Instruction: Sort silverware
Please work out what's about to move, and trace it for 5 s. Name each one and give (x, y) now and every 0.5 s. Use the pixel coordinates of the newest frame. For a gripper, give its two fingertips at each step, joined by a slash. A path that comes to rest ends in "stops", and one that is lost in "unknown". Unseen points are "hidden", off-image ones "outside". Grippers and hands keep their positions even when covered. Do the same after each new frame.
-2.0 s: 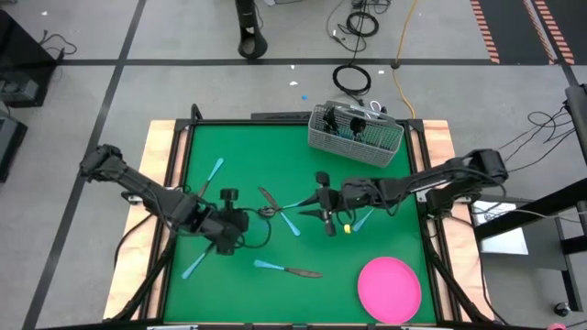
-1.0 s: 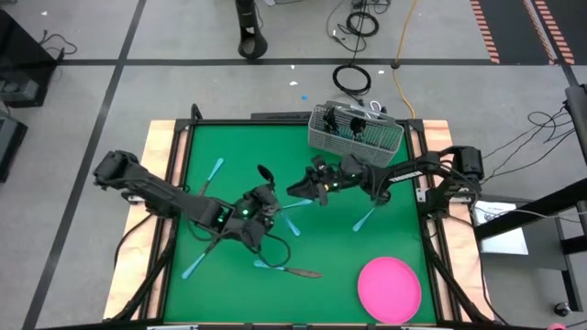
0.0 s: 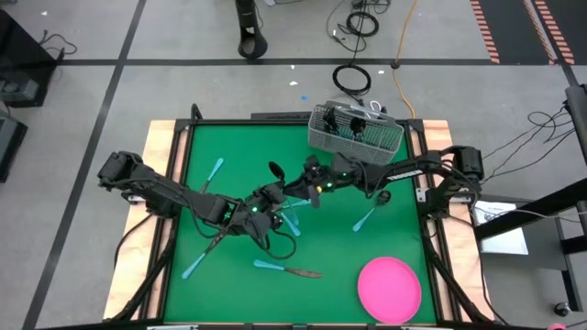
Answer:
blue-handled spoon: (284, 193) (287, 193) (286, 182) (308, 156) (349, 131) (364, 125) (362, 124) (360, 124) (360, 127) stops
robot's left gripper: (284, 181)/(283, 181) (286, 184)/(285, 185) (279, 181)/(275, 184) (249, 175)/(248, 183) (239, 179)/(241, 189) (244, 188)/(246, 198) (246, 194)/(247, 203) stops
robot's right gripper: (282, 191)/(282, 188) (282, 190)/(282, 190) (282, 179)/(282, 179) (305, 152)/(305, 152) (346, 128)/(346, 128) (366, 115)/(366, 115) (369, 116)/(369, 116) (370, 120)/(370, 120) (370, 124)/(370, 124) (369, 125)/(372, 124) (365, 121)/(370, 118)

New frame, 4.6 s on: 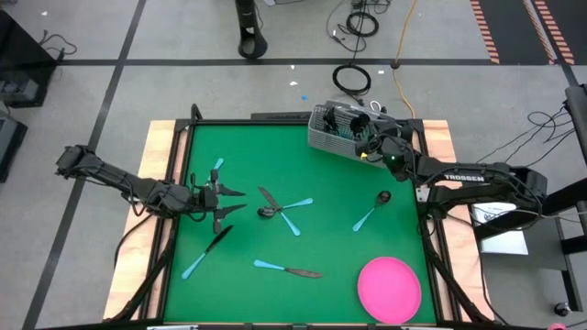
blue-handled spoon: (372, 211) (372, 211) (372, 211) (372, 211) (372, 211) (372, 211) (372, 211) (372, 211) (372, 215) (362, 206) (349, 175)
robot's right gripper: (368, 125)/(372, 124) (363, 121)/(368, 119) (349, 134)/(354, 131) (323, 178)/(326, 173) (343, 204)/(348, 202) (368, 210)/(373, 210) (370, 208)/(376, 209) (372, 209)/(378, 210) (373, 211)/(377, 212) (366, 212)/(366, 212) (341, 174)/(341, 174)

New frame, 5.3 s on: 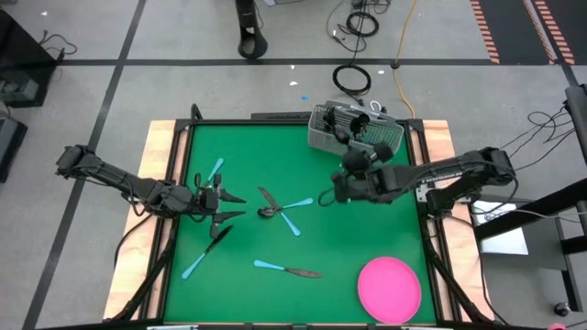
blue-handled spoon: (346, 153) (341, 131) (350, 121) (355, 123) (358, 125) (359, 124) (358, 126) (356, 129) stops
robot's right gripper: (350, 148)/(350, 148) (350, 131)/(350, 131) (350, 118)/(350, 118) (360, 124)/(360, 124) (360, 126)/(360, 125) (364, 122)/(365, 122) (362, 124)/(367, 119) (360, 127)/(367, 122) (363, 129)/(369, 124) (363, 143)/(368, 138) (345, 149)/(349, 143)

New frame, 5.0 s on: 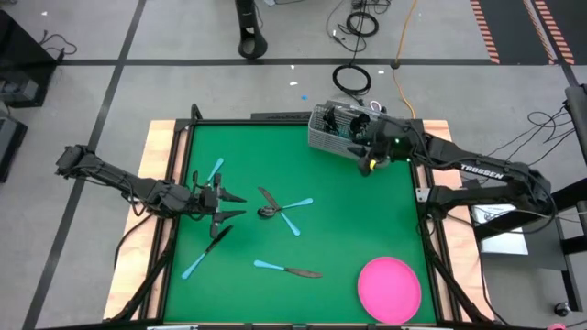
blue-handled spoon: (284, 207) (284, 207) (284, 207) (284, 207) (284, 207) (284, 207) (284, 206) (281, 196) (299, 173) (329, 147) (355, 126)
robot's right gripper: (347, 149)/(350, 143) (323, 164)/(325, 156) (288, 187)/(289, 179) (280, 204)/(281, 196) (280, 210)/(280, 203) (281, 210)/(281, 203) (284, 208)/(284, 207) (280, 197)/(280, 197) (286, 174)/(286, 174) (334, 142)/(334, 142) (356, 121)/(356, 121)

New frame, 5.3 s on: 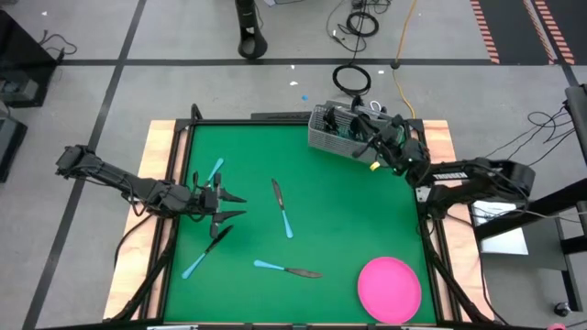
blue-handled spoon: (358, 120) (359, 115) (369, 115) (379, 115) (372, 115) (365, 115) (361, 126) stops
robot's right gripper: (357, 116)/(357, 116) (360, 112)/(360, 112) (365, 112)/(365, 112) (381, 115)/(381, 115) (369, 111)/(369, 111) (366, 113)/(366, 112) (364, 113)/(368, 112) (371, 109)/(379, 105) (352, 121)/(359, 114) (311, 146)/(316, 137) (282, 180)/(286, 171)

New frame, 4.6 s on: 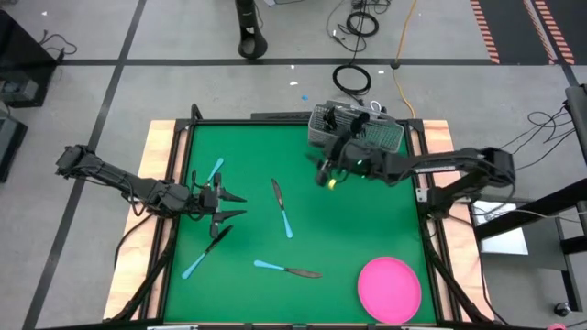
robot's right gripper: (304, 154)/(309, 144) (276, 188)/(279, 180) (263, 201)/(268, 195) (273, 201)/(278, 196) (276, 207)/(282, 201) (283, 215)/(288, 210) (286, 214)/(287, 214) (287, 204)/(287, 204) (285, 202)/(286, 202) (283, 208)/(289, 201) (285, 213)/(291, 205)

